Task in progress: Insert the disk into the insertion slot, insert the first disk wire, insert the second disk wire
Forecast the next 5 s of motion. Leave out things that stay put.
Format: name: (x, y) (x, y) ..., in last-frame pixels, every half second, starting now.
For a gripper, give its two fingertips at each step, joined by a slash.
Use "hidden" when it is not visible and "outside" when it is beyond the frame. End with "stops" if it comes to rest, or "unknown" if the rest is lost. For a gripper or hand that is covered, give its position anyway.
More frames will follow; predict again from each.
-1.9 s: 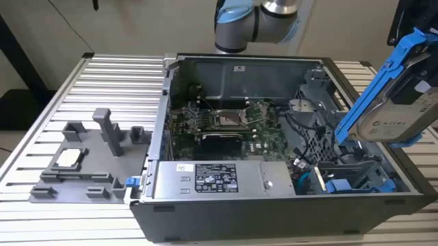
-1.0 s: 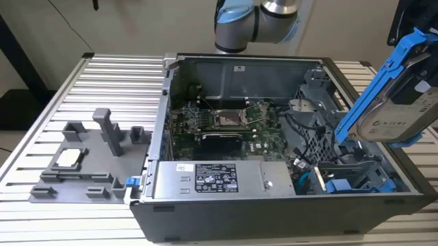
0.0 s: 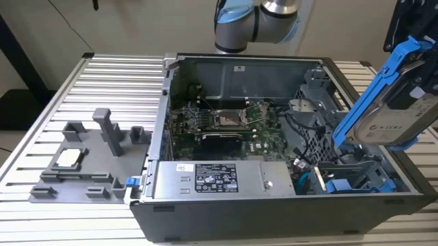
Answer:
hard disk in blue caddy: (405, 100) (402, 104) (399, 108) (396, 113) (392, 117) (389, 121) (386, 126) (382, 130) (380, 134) (377, 137) (374, 140)
gripper: (384, 95)/(395, 107) (381, 99)/(393, 111) (380, 102)/(391, 114) (378, 106)/(389, 118) (376, 109)/(387, 122) (373, 113)/(384, 126) (371, 118)/(382, 130) (368, 123)/(378, 135) (366, 127)/(375, 139) (364, 129)/(373, 142) (362, 132)/(372, 144)

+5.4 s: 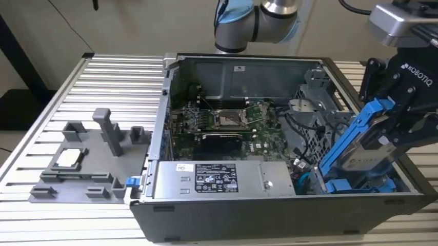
hard disk in blue caddy: (372, 142) (370, 145) (367, 148) (365, 152) (358, 163) (351, 174) (344, 186) stops
gripper: (361, 134)/(370, 147) (358, 138)/(367, 150) (355, 142)/(364, 154) (353, 145)/(360, 157) (349, 150)/(357, 162) (348, 151)/(356, 164) (349, 144)/(362, 163) (353, 142)/(366, 162) (360, 139)/(373, 158) (359, 132)/(371, 151) (363, 131)/(376, 151)

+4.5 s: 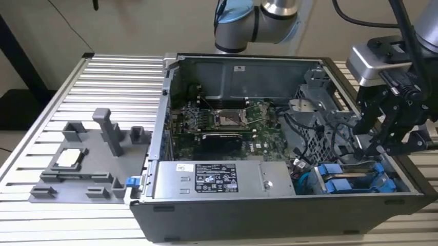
gripper: (359, 132)/(371, 151) (363, 131)/(376, 151) (369, 131)/(382, 150) (373, 130)/(386, 149) (373, 129)/(386, 148) (375, 128)/(388, 147) (375, 128)/(388, 148) (375, 128)/(388, 148) (377, 132)/(385, 144) (379, 136)/(382, 141) (379, 136)/(382, 141)

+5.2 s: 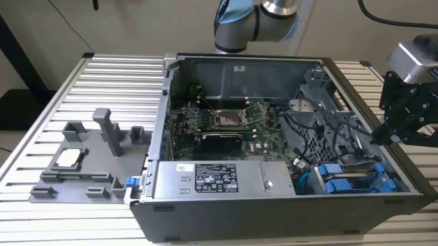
black disk cable: (348, 137) (347, 138) (346, 139) (345, 139) (345, 140) (344, 141) (343, 142) stops
gripper: (379, 136)/(382, 141) (381, 139)/(384, 144) (379, 143)/(382, 148) (372, 146)/(375, 150) (371, 147)/(375, 152) (371, 148)/(374, 152) (370, 150)/(373, 155) (368, 154)/(371, 159) (367, 157)/(370, 161) stops

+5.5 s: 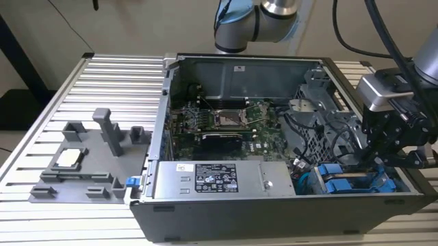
gripper: (366, 158)/(369, 163) (366, 159)/(369, 163) (366, 159)/(369, 164) (365, 161)/(368, 165) (364, 162)/(367, 166) (364, 161)/(367, 167) (367, 155)/(372, 164) (373, 148)/(380, 156) (379, 141)/(385, 150) (375, 138)/(382, 146) (369, 132)/(375, 140)

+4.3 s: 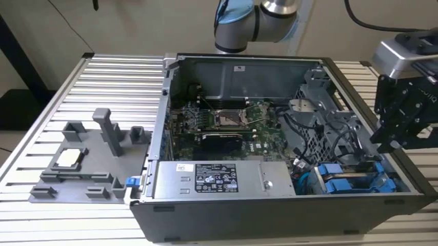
gripper: (378, 140)/(384, 149) (371, 134)/(378, 142) (364, 128)/(370, 136) (357, 121)/(362, 128) (346, 119)/(351, 127) (335, 120)/(339, 128) (324, 122)/(328, 129) (316, 124)/(321, 131) stops

